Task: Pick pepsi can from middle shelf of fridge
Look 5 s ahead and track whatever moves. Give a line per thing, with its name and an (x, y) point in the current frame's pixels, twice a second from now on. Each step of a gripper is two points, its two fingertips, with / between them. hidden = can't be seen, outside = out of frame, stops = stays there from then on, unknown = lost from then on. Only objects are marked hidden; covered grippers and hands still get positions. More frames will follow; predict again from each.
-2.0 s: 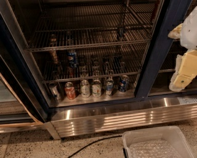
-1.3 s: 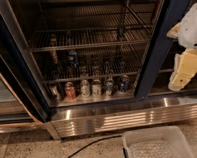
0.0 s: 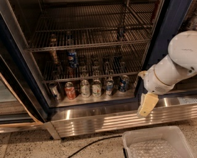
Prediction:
robot gripper: (140, 116)/(139, 74) (137, 116)/(137, 75) (127, 114)/(132, 75) (118, 108)/(126, 70) (111, 102)/(120, 67) (111, 102)/(120, 67) (104, 99)/(115, 66) (97, 93)/(110, 63) (90, 89)/(105, 60) (86, 85)/(101, 58) (85, 84)/(100, 57)

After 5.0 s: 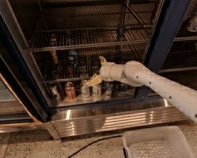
robot gripper: (85, 84)/(100, 57) (81, 81)/(97, 54) (76, 77)/(93, 50) (74, 74)/(89, 50) (72, 73)/(88, 49) (71, 74)/(89, 49) (69, 74)/(88, 50) (65, 73)/(86, 50) (63, 72)/(85, 49) (64, 71)/(85, 50) (65, 69)/(85, 51)

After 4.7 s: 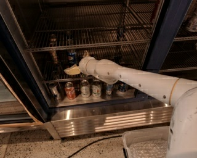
robot gripper: (64, 71)/(85, 51) (65, 69)/(84, 51) (65, 67)/(83, 50) (65, 65)/(81, 50) (65, 62)/(79, 51) (66, 61)/(77, 52) (66, 60)/(77, 52) (66, 61)/(77, 52) (66, 61)/(77, 52) (64, 61)/(76, 53) (63, 61)/(75, 54)

